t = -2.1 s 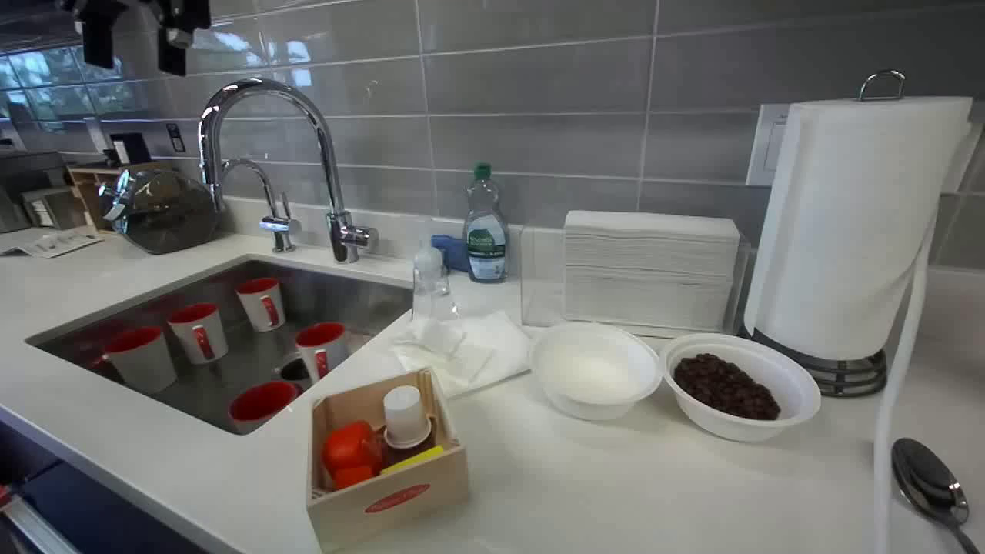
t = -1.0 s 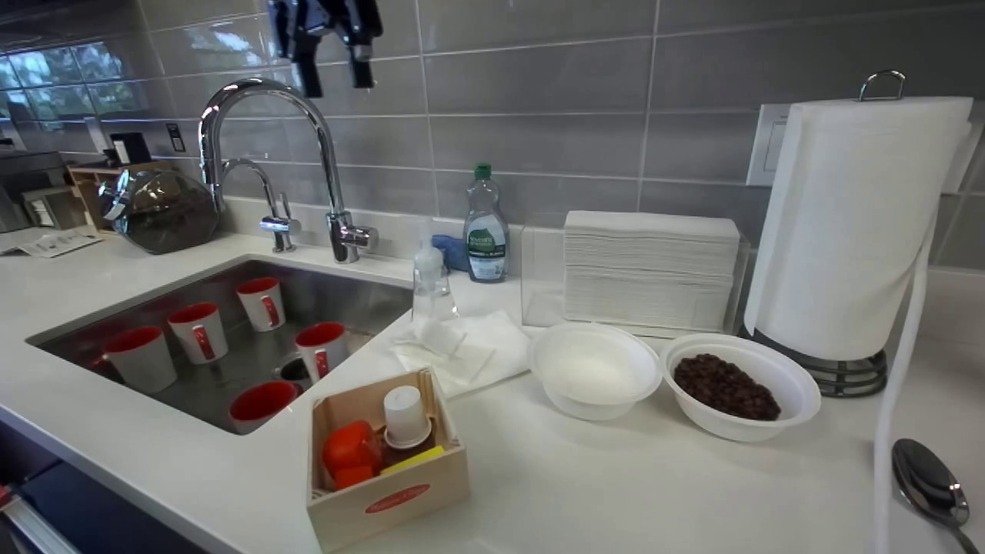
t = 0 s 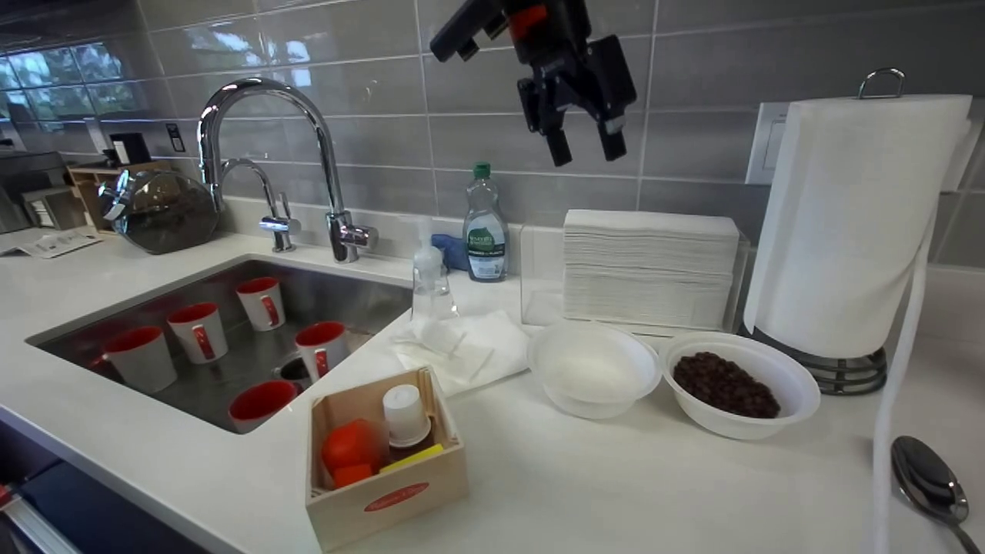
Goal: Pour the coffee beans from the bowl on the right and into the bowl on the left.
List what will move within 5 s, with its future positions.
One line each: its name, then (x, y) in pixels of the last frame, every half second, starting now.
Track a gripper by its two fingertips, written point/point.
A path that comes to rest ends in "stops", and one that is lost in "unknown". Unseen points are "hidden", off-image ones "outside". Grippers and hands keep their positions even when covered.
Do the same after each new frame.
white plastic bowl: (740, 386) (740, 386) (740, 386) (740, 386) (740, 386) (740, 386) (740, 386) (740, 385) (737, 372) (733, 359) (728, 342)
dark coffee beans: (725, 386) (725, 386) (725, 386) (725, 386) (725, 386) (725, 386) (725, 386) (725, 385) (722, 373) (719, 361) (714, 345)
gripper: (615, 158)/(565, 165) (650, 227)/(606, 228) (704, 270)/(655, 270) (718, 317)/(668, 311) (723, 344)/(677, 331) (700, 334)/(663, 318) (702, 363)/(665, 345) (696, 360)/(676, 350) (689, 345)/(688, 344) (695, 339)/(694, 339) (697, 318)/(696, 318)

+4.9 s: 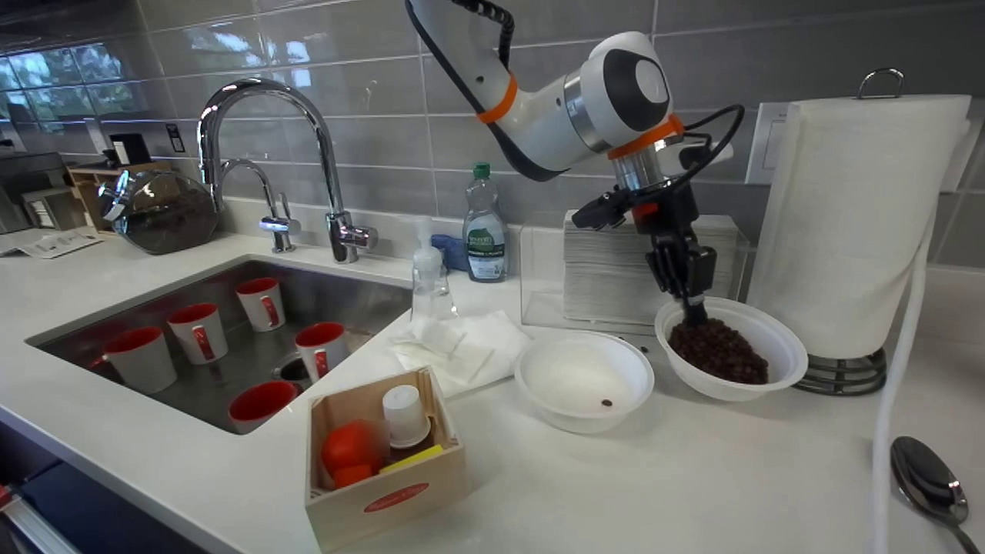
white plastic bowl: (731, 349) (720, 323) (698, 277) (661, 259) (617, 264) (581, 270) (574, 272) (573, 269) (582, 269) (591, 271) (600, 275)
dark coffee beans: (717, 352) (706, 325) (685, 278) (651, 261) (611, 270) (578, 282) (573, 288) (571, 284) (580, 286) (589, 290) (599, 295)
gripper: (697, 320)/(696, 320) (689, 308)/(688, 308) (669, 252)/(669, 252) (632, 227)/(631, 227) (580, 223)/(580, 223) (576, 240)/(576, 240) (569, 236)/(569, 236) (570, 233)/(570, 232) (580, 228)/(580, 227) (595, 223)/(595, 222) (603, 235)/(603, 233)

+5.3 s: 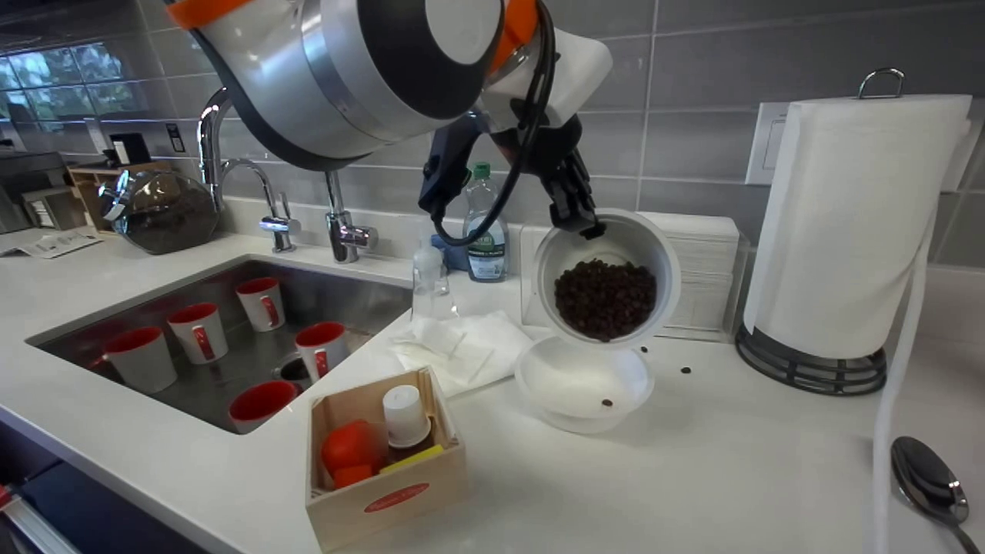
white plastic bowl: (606, 279) (607, 264) (608, 252) (609, 245) (597, 234) (583, 229) (575, 248) (574, 280) (578, 281) (582, 275) (586, 263)
dark coffee beans: (605, 299) (607, 285) (608, 274) (610, 267) (598, 259) (583, 259) (578, 288) (573, 330) (573, 351) (574, 366) (574, 372)
gripper: (595, 231)/(595, 230) (595, 218)/(595, 217) (592, 205)/(591, 204) (592, 198)/(592, 196) (579, 191)/(579, 190) (565, 187)/(564, 186) (556, 205)/(556, 204) (563, 235)/(562, 234) (564, 244)/(563, 242) (577, 228)/(576, 227) (582, 223)/(582, 222)

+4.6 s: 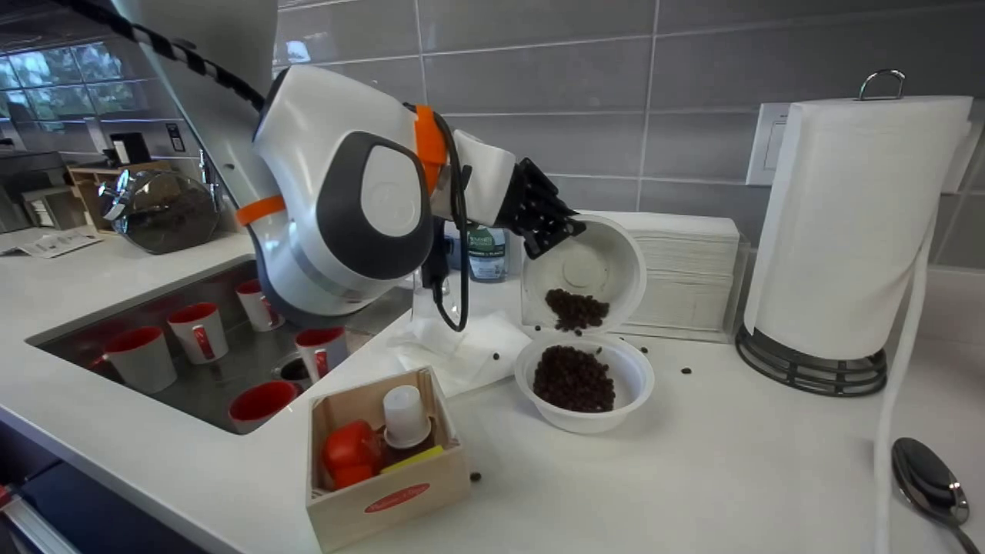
white plastic bowl: (583, 274) (586, 260) (593, 245) (603, 228) (606, 212) (609, 195) (611, 194) (623, 205) (630, 245) (637, 287) (652, 313)
gripper: (579, 227)/(578, 225) (583, 219)/(583, 217) (588, 193)/(587, 192) (598, 178)/(598, 177) (597, 156)/(597, 155) (597, 144)/(597, 142) (599, 143)/(599, 141) (612, 152)/(611, 151) (621, 173)/(620, 171) (647, 202)/(647, 201) (646, 264)/(646, 263)

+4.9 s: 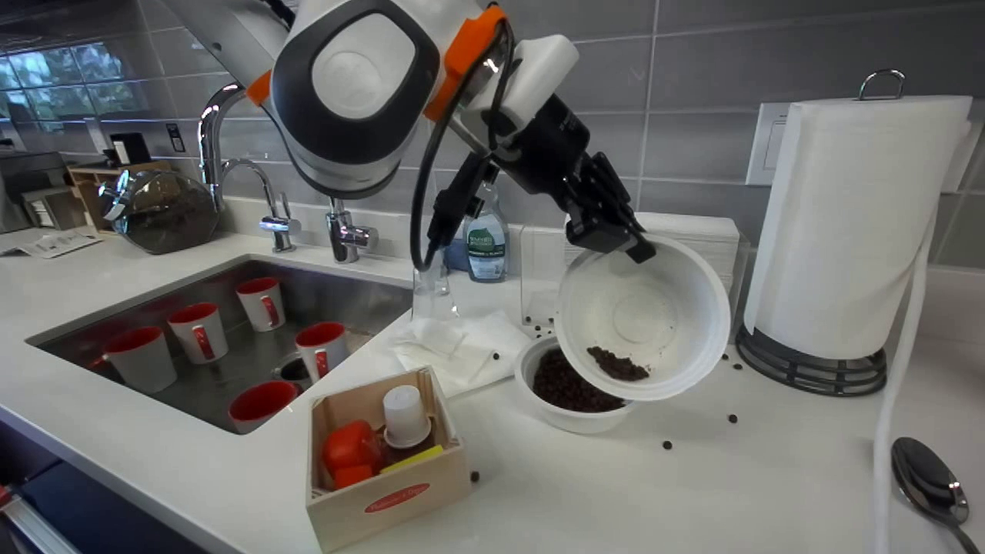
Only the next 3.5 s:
white plastic bowl: (642, 317) (678, 304) (714, 309) (732, 359) (721, 391) (714, 408) (719, 421) (719, 420)
gripper: (647, 253)/(647, 252) (668, 251)/(668, 250) (717, 244)/(717, 243) (746, 311)/(746, 310) (720, 336)/(720, 335) (720, 349)/(720, 349) (745, 352)/(741, 341) (752, 326)/(743, 305)

